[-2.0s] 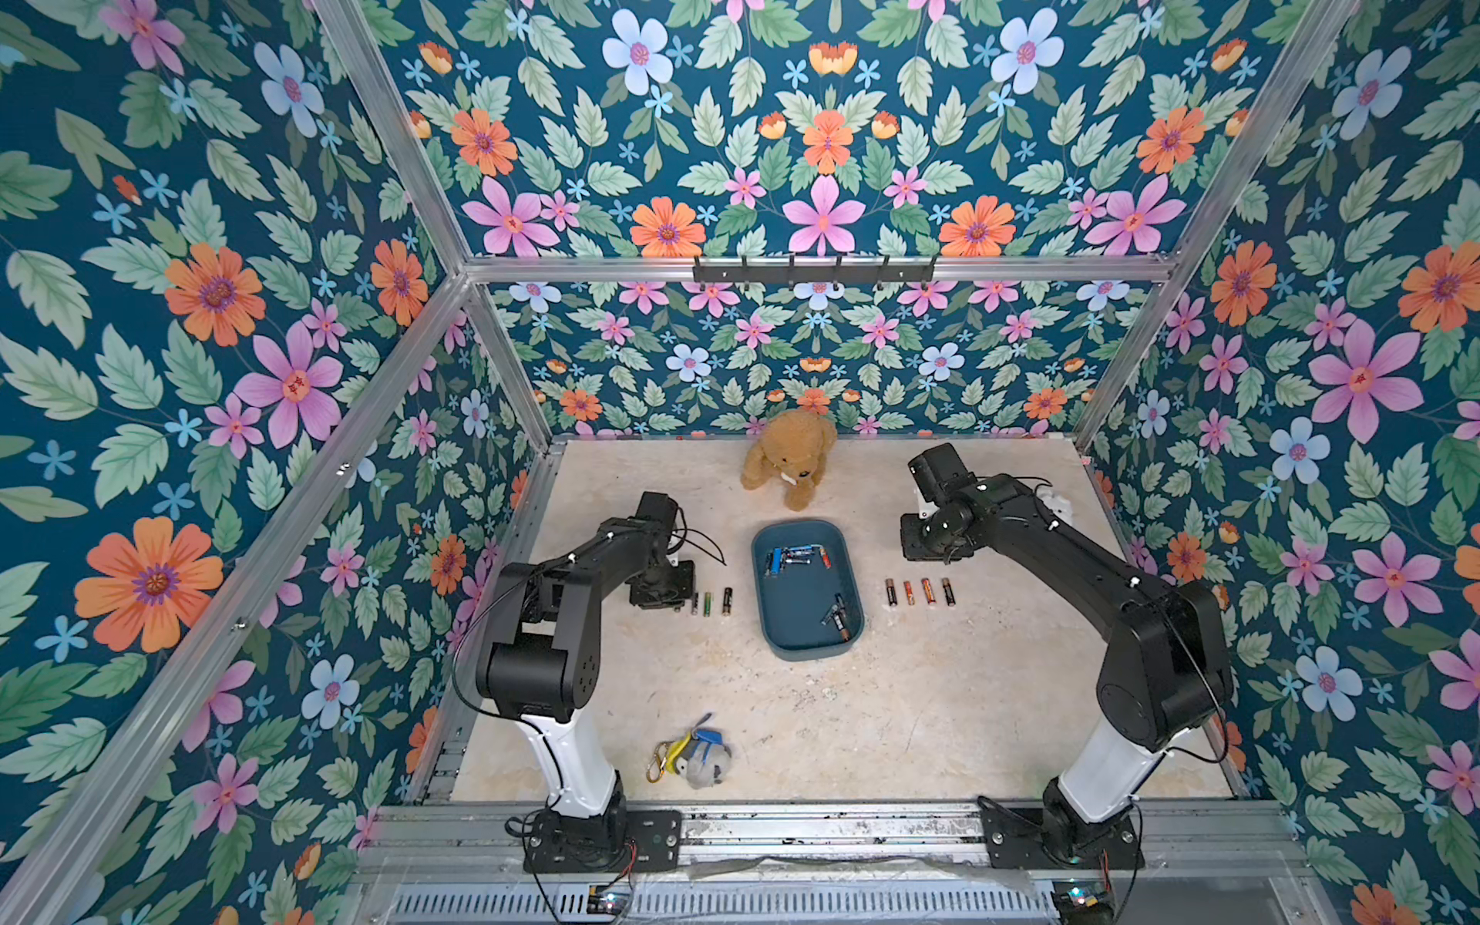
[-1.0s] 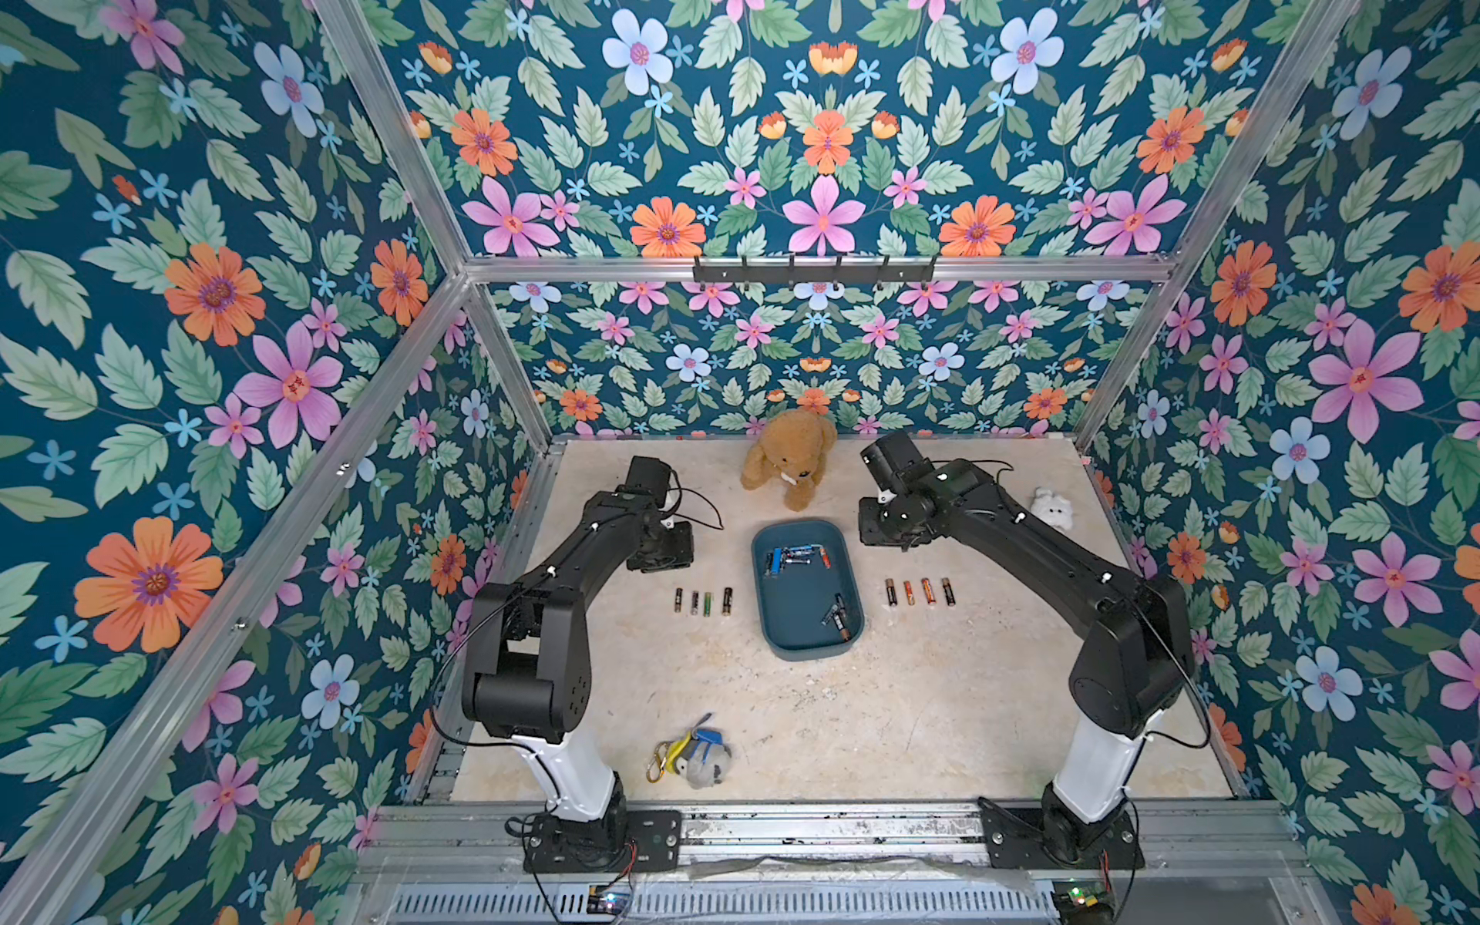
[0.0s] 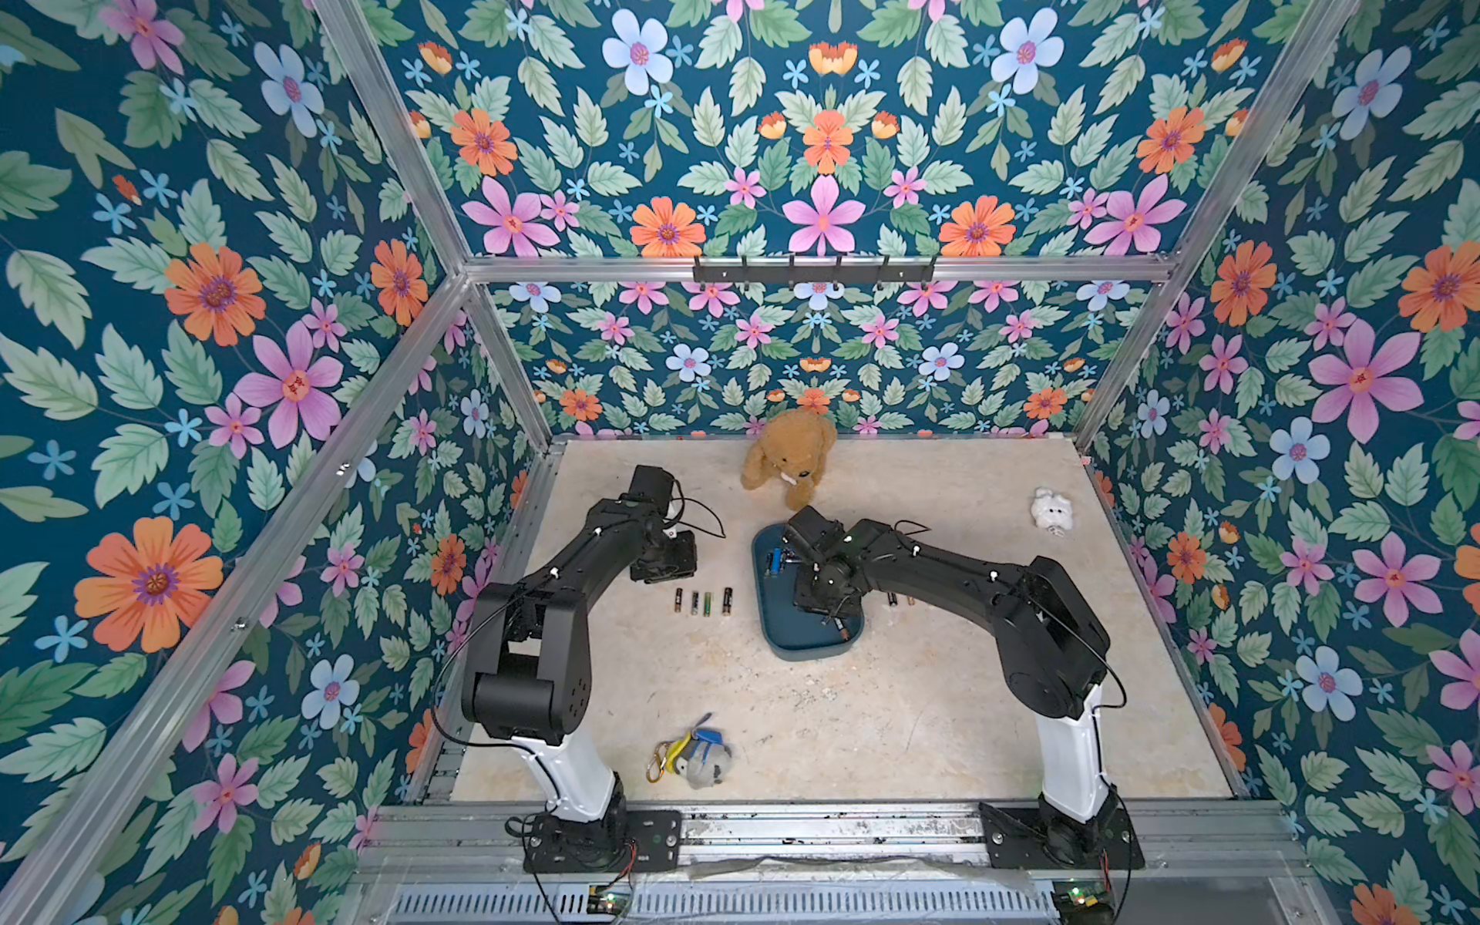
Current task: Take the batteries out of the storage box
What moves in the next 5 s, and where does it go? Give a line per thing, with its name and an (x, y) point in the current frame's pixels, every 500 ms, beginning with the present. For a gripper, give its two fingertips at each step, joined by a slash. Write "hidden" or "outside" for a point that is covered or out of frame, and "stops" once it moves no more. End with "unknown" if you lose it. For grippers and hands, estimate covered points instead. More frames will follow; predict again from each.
right gripper: (823, 610)/(837, 608) (823, 613)/(837, 610) (823, 615)/(837, 613) (822, 617)/(832, 614) (818, 614)/(827, 611) (814, 606)/(824, 604) (816, 582)/(825, 580) (860, 548)/(869, 548) (922, 564)/(932, 564) (967, 580)/(976, 580) (966, 590)/(975, 590)

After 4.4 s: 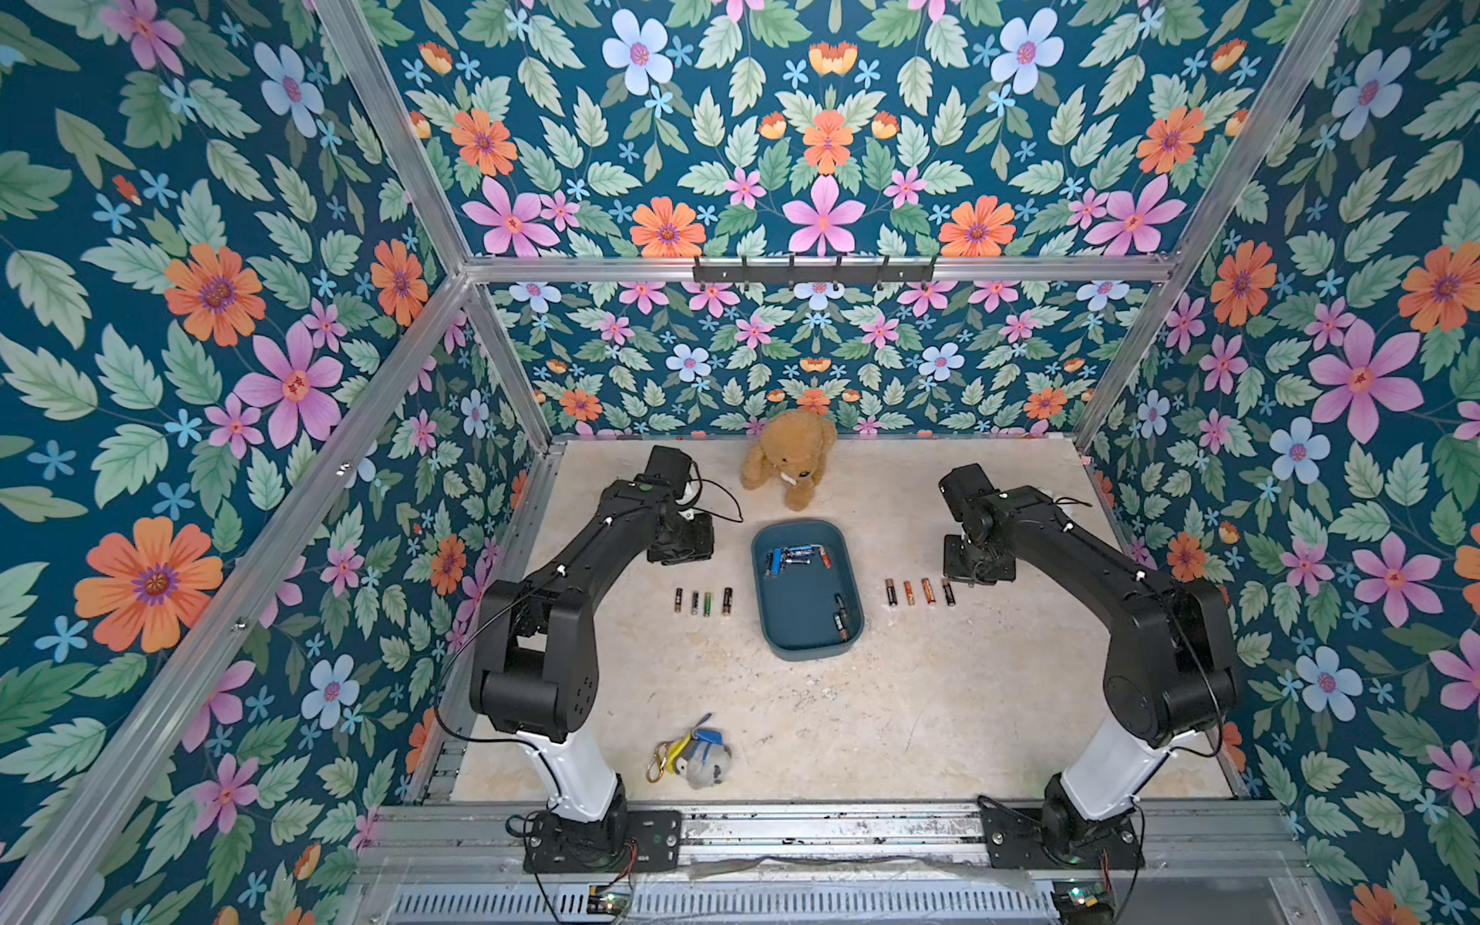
left gripper: (687, 557)/(701, 557) (687, 557)/(701, 557) (689, 560)/(703, 560) (689, 560)/(703, 560) (689, 560)/(703, 560) (696, 560)/(710, 560) (732, 561)/(746, 561) (784, 584)/(798, 586) (816, 611)/(830, 614) (826, 623)/(840, 624) (830, 624)/(842, 624)
right gripper: (967, 578)/(976, 578) (967, 590)/(976, 590) (964, 590)/(974, 590) (960, 592)/(969, 592) (960, 592)/(969, 592) (959, 586)/(972, 586) (964, 569)/(978, 569) (967, 559)/(980, 559) (961, 548)/(975, 548) (954, 539)/(968, 539) (951, 533)/(965, 533)

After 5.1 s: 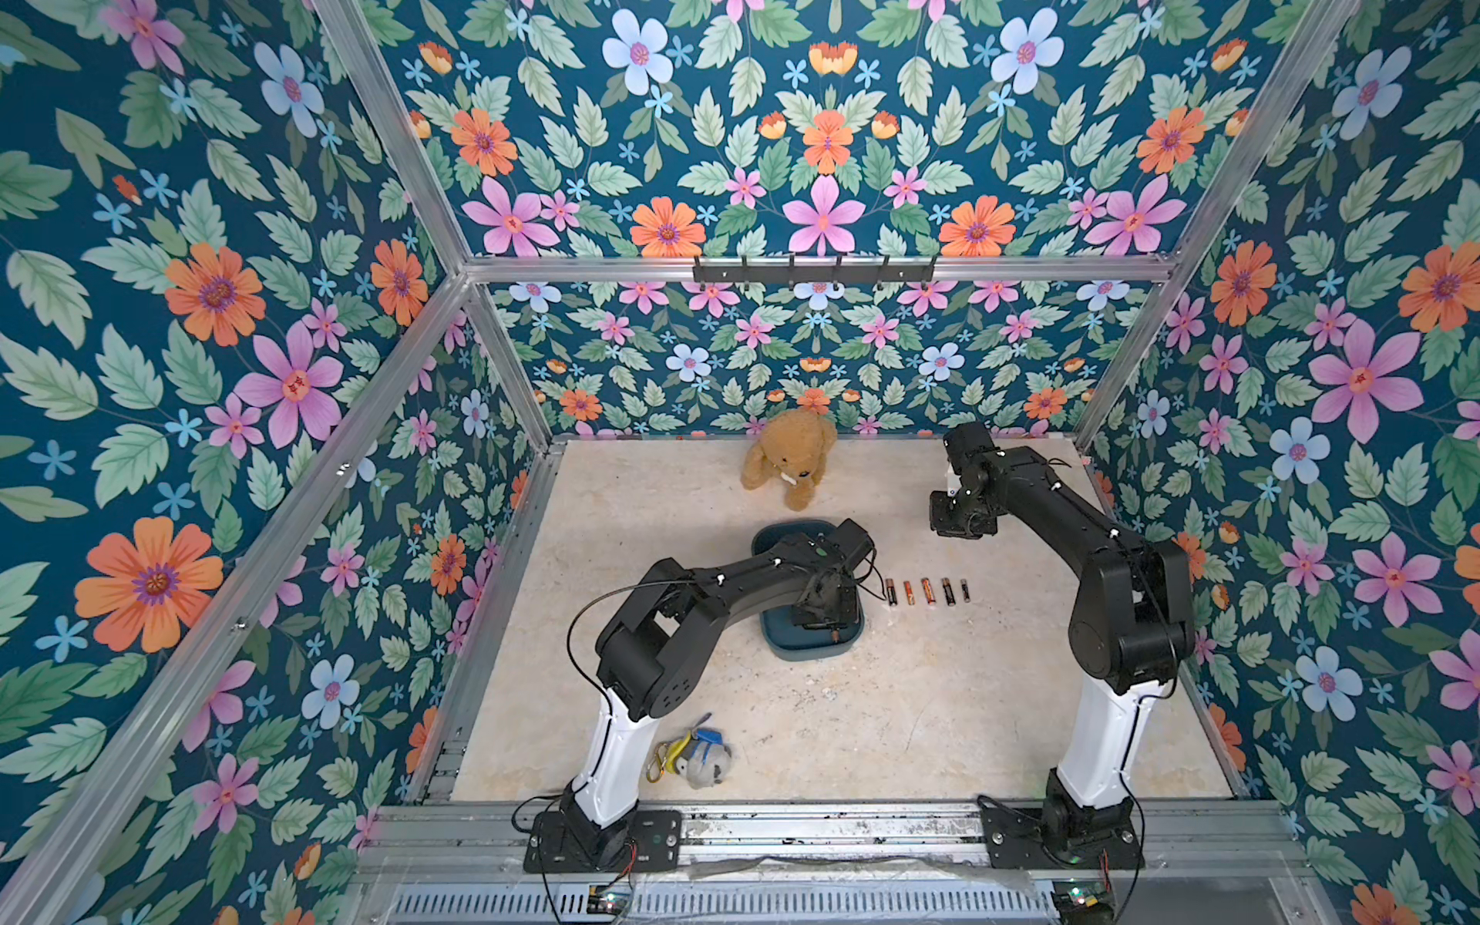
black and copper battery: (837, 627) (832, 627) (815, 598) (775, 579) (687, 576) (656, 599) stops
left gripper: (830, 624)/(842, 624) (828, 620)/(837, 622) (810, 591)/(819, 592) (771, 572)/(780, 572) (682, 569)/(691, 569) (651, 593)/(660, 593) stops
right gripper: (950, 532)/(964, 532) (948, 530)/(962, 530) (934, 531)/(948, 531) (916, 528)/(930, 528) (909, 525)/(923, 525) (911, 527)/(925, 527) (909, 525)/(923, 525) (909, 523)/(923, 523) (907, 523)/(921, 523) stops

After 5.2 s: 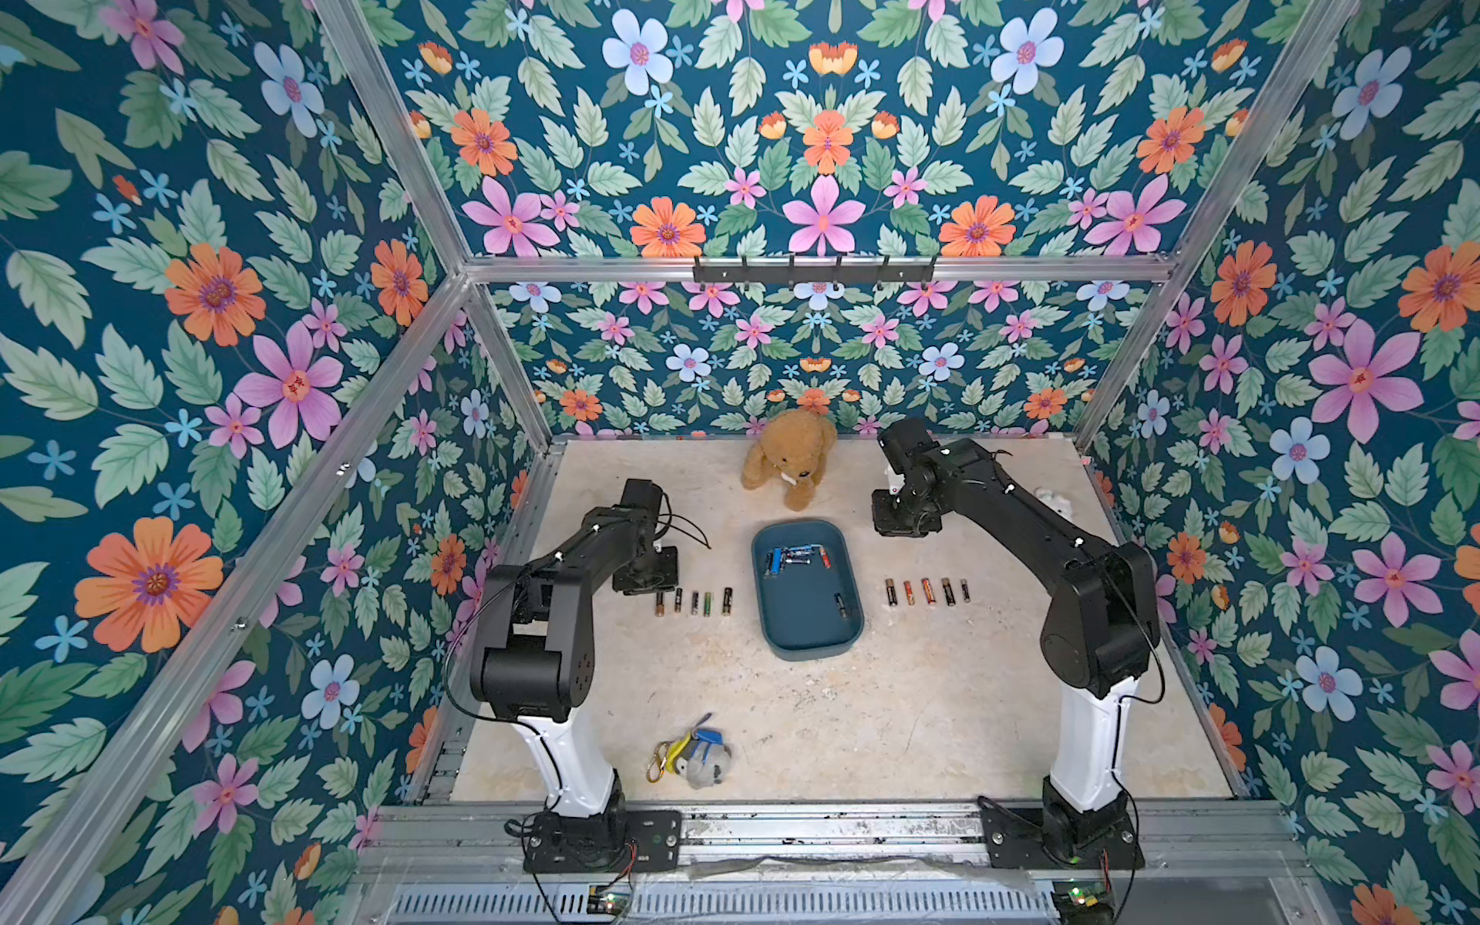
dark battery with silver label: (842, 604) (842, 604) (842, 604) (842, 604) (837, 604) (832, 604) (830, 602) (831, 583) (847, 555) (912, 554) (975, 587)
right gripper: (893, 532)/(906, 532) (839, 551)/(853, 550) (822, 584)/(836, 582) (826, 600)/(839, 597) (826, 603)/(839, 600) (826, 605)/(837, 603) (826, 604)/(835, 602) (827, 585)/(836, 583) (843, 557)/(852, 555) (908, 554)/(917, 554) (971, 587)/(980, 587)

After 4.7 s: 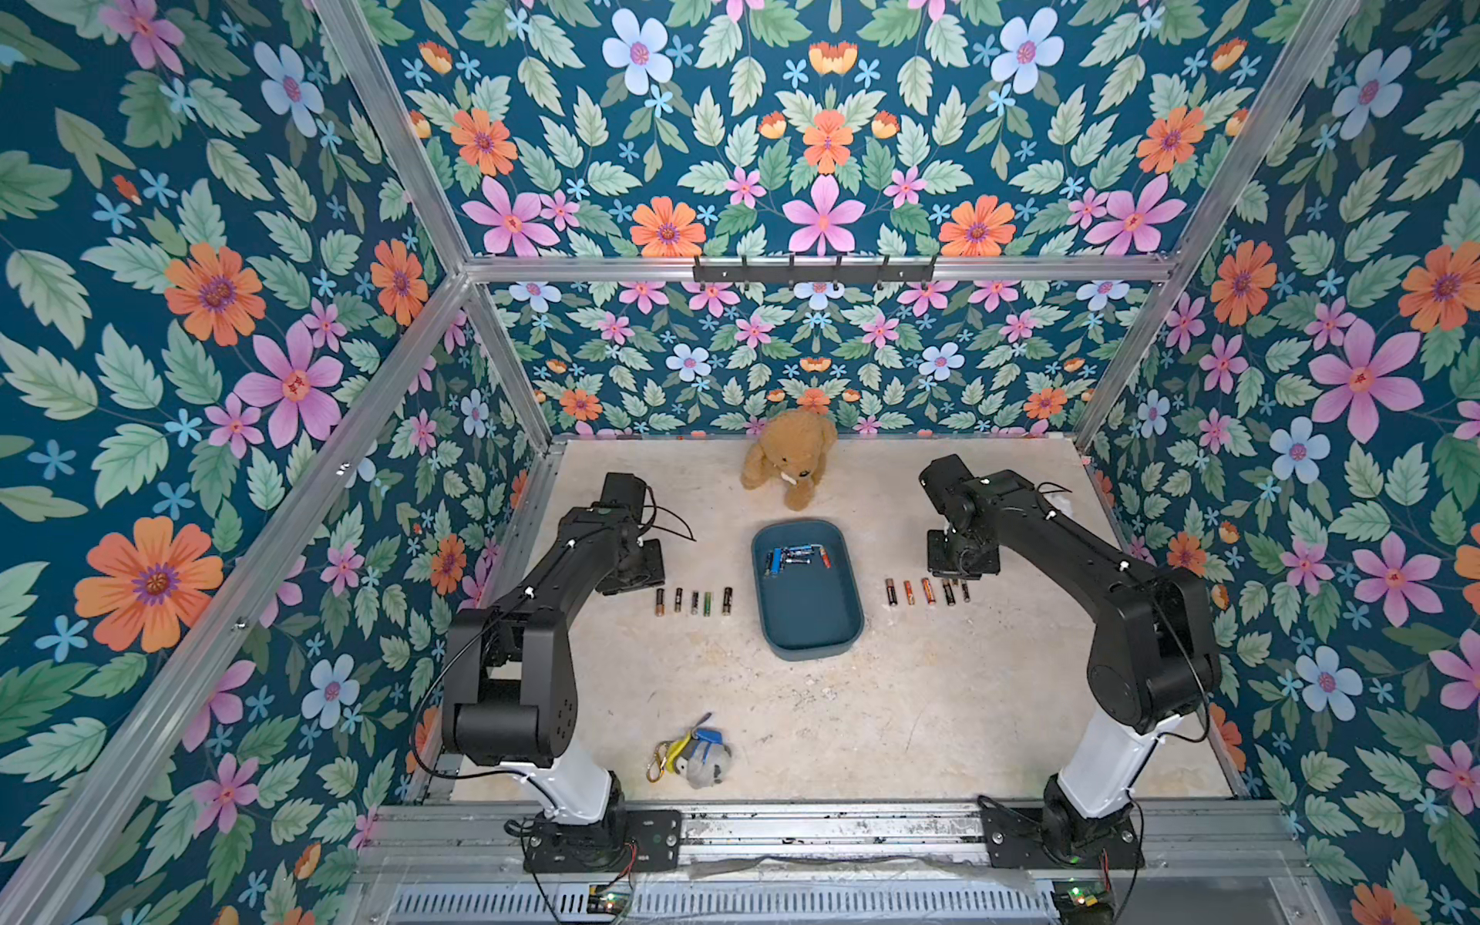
dark battery with silver label: (955, 573) (983, 591) stops
left gripper: (641, 585)/(654, 585) (641, 583)/(654, 583) (640, 585)/(654, 585) (638, 585)/(652, 585) (638, 585)/(652, 585) (638, 585)/(652, 585) (638, 581)/(652, 581) (644, 556)/(658, 556) (730, 537)/(744, 537) (776, 543)/(790, 544) (779, 557)/(793, 559)
right gripper: (950, 573)/(960, 573) (979, 591)/(988, 591) (980, 590)/(990, 590) (980, 590)/(990, 590) (978, 590)/(988, 590) (978, 590)/(987, 590) (976, 588)/(989, 588) (979, 574)/(993, 574) (960, 553)/(974, 553) stops

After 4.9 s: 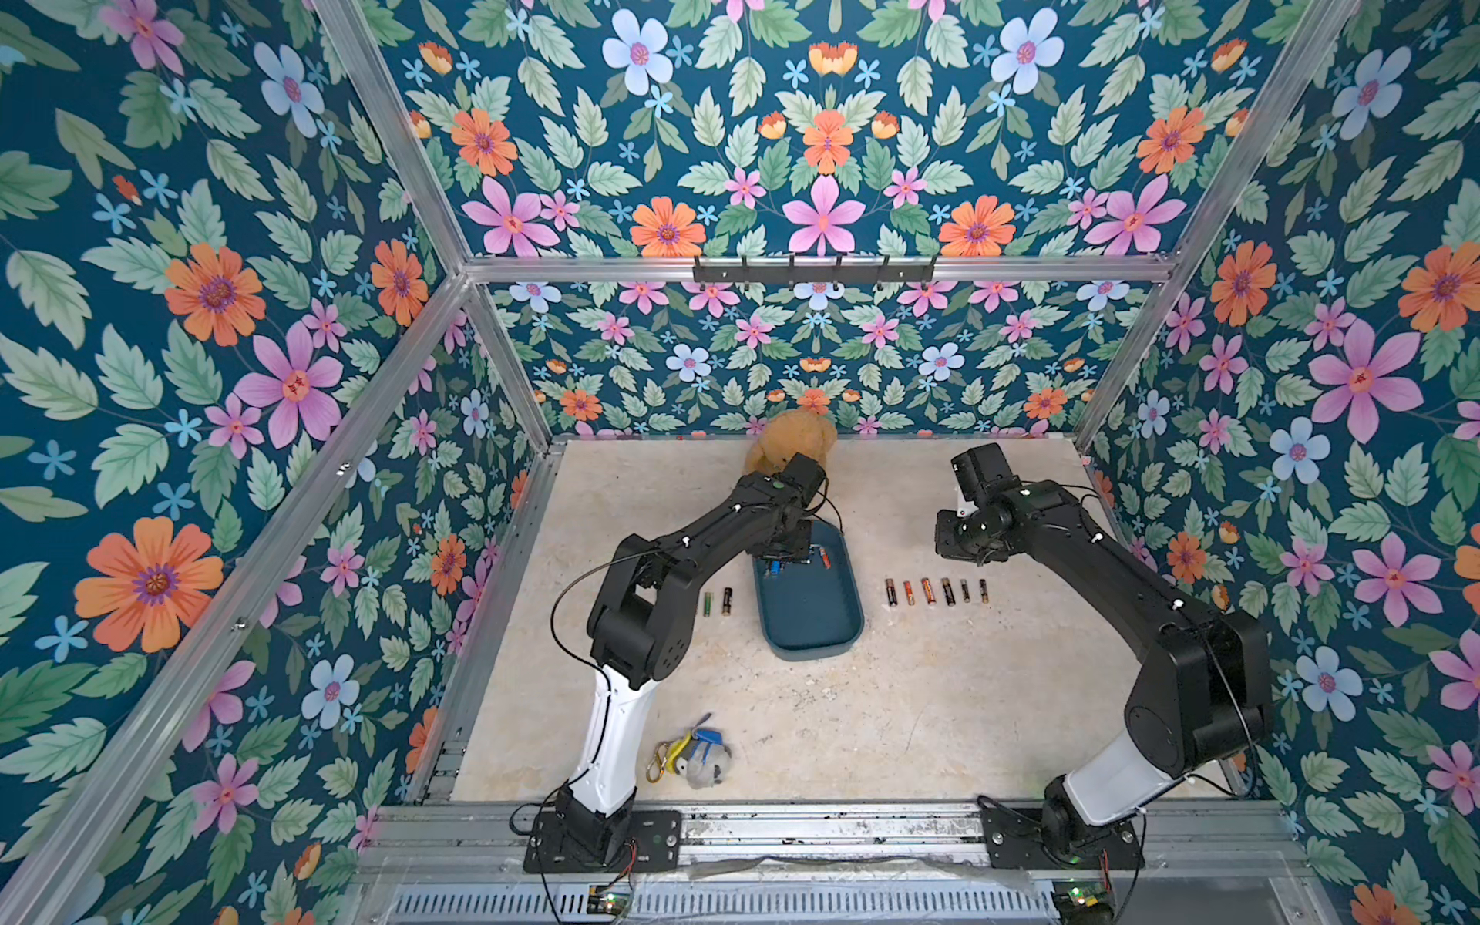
left gripper: (779, 555)/(793, 557) (779, 561)/(793, 563) (779, 564)/(793, 567) (780, 564)/(794, 567) (783, 564)/(795, 567) (786, 564)/(795, 567) (786, 564)/(795, 567) (772, 564)/(781, 566) (736, 563)/(745, 564) (702, 565)/(712, 565) (675, 583)/(684, 583)

